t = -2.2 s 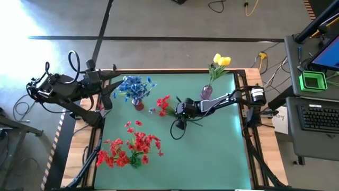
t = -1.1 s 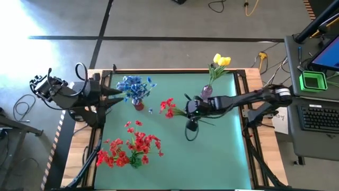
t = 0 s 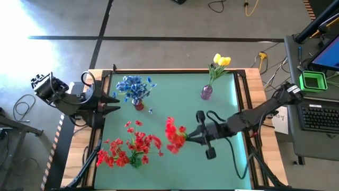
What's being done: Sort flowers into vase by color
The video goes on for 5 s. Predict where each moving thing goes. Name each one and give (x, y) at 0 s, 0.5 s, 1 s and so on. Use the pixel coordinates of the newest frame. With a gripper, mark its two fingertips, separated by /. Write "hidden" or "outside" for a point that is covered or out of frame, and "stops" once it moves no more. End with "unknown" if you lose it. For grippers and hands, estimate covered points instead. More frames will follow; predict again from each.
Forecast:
red flower bunch: (179, 136) (181, 147) (174, 160) (153, 163) (142, 160) (136, 161) (132, 161) (131, 160) (128, 158) (128, 158) (126, 155)
robot's left gripper: (120, 102)/(120, 107) (122, 101)/(123, 106) (123, 101)/(124, 107) (124, 101)/(125, 107) (127, 104)/(127, 110) (126, 111)/(126, 117) (125, 116)/(124, 122) stops
robot's right gripper: (184, 139)/(184, 138) (180, 154)/(180, 154) (167, 162)/(167, 161) (146, 163)/(146, 163) (137, 162)/(137, 162) (133, 159)/(133, 159) (132, 161)/(132, 161) (131, 159)/(131, 159) (129, 159)/(129, 158) (129, 158)/(129, 158) (128, 156)/(128, 155)

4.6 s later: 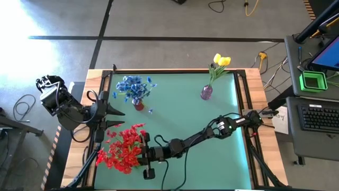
robot's left gripper: (125, 116)/(124, 122) (125, 114)/(125, 120) (125, 114)/(125, 121) (123, 112)/(122, 118) (125, 114)/(124, 120) (125, 114)/(125, 120) (125, 114)/(125, 120) (122, 119)/(122, 126) (112, 132)/(112, 139) (110, 130)/(109, 137) (110, 126)/(109, 134)
robot's right gripper: (129, 158)/(129, 158) (127, 156)/(127, 156) (125, 158)/(125, 158) (125, 160)/(125, 159) (126, 164)/(127, 158) (131, 165)/(134, 156) (136, 163)/(143, 153) (146, 163)/(153, 154) (152, 163)/(159, 154) (151, 143)/(157, 138) (165, 122)/(173, 117)

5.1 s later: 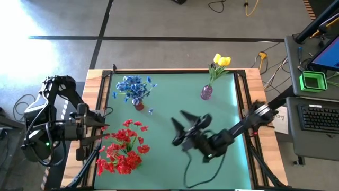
robot's left gripper: (110, 126)/(109, 134) (110, 121)/(110, 128) (115, 128)/(115, 133) (108, 143)/(108, 143) (87, 168)/(87, 168) (83, 176)/(83, 176) (84, 180)/(84, 180) (86, 173)/(86, 173) (88, 164)/(88, 164) (92, 151)/(92, 151) (97, 141)/(97, 141)
robot's right gripper: (171, 118)/(180, 111) (195, 114)/(201, 104) (199, 122)/(200, 111) (199, 126)/(199, 116) (206, 129)/(204, 118) (206, 132)/(204, 122) (208, 136)/(206, 126) (216, 129)/(214, 120) (215, 123)/(213, 115) stops

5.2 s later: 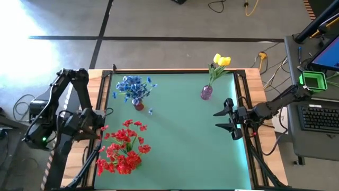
robot's left gripper: (99, 139)/(99, 139) (103, 133)/(103, 133) (104, 129)/(104, 129) (104, 124)/(104, 124) (106, 117)/(106, 117) (110, 120)/(110, 120) (113, 122)/(113, 122) (115, 123)/(115, 123) (115, 124)/(115, 124) (118, 121)/(118, 121) (120, 120)/(120, 120)

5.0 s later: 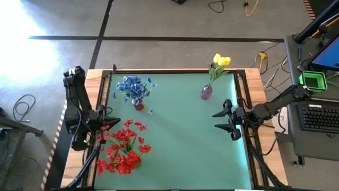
robot's left gripper: (120, 120)/(120, 120) (122, 122)/(122, 122) (125, 125)/(125, 125) (125, 122)/(125, 122) (127, 121)/(127, 121) (128, 117)/(128, 117) (126, 111)/(126, 111) (126, 108)/(126, 108) (124, 104)/(124, 104) stops
robot's right gripper: (214, 125)/(212, 117) (214, 125)/(212, 117) (214, 125)/(212, 117) (214, 125)/(212, 117) (214, 124)/(212, 116) (215, 124)/(212, 116) (215, 124)/(212, 116) (215, 124)/(212, 116) (215, 124)/(213, 116) (215, 124)/(213, 116) (214, 117)/(213, 110)

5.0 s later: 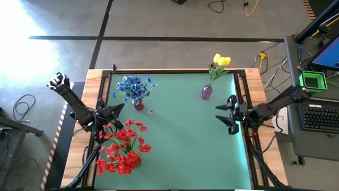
robot's left gripper: (124, 104)/(124, 104) (124, 104)/(124, 104) (124, 104)/(124, 104) (124, 104)/(124, 104) (124, 104)/(124, 104) (124, 104)/(124, 104) (124, 105)/(124, 105) (125, 105)/(125, 105) (128, 112)/(128, 112) (129, 118)/(129, 118) (129, 118)/(129, 118)
robot's right gripper: (214, 117)/(213, 110) (212, 111)/(213, 104) (211, 110)/(212, 103) (211, 110)/(212, 103) (212, 111)/(213, 104) (213, 114)/(214, 107) (214, 120)/(213, 113) stops

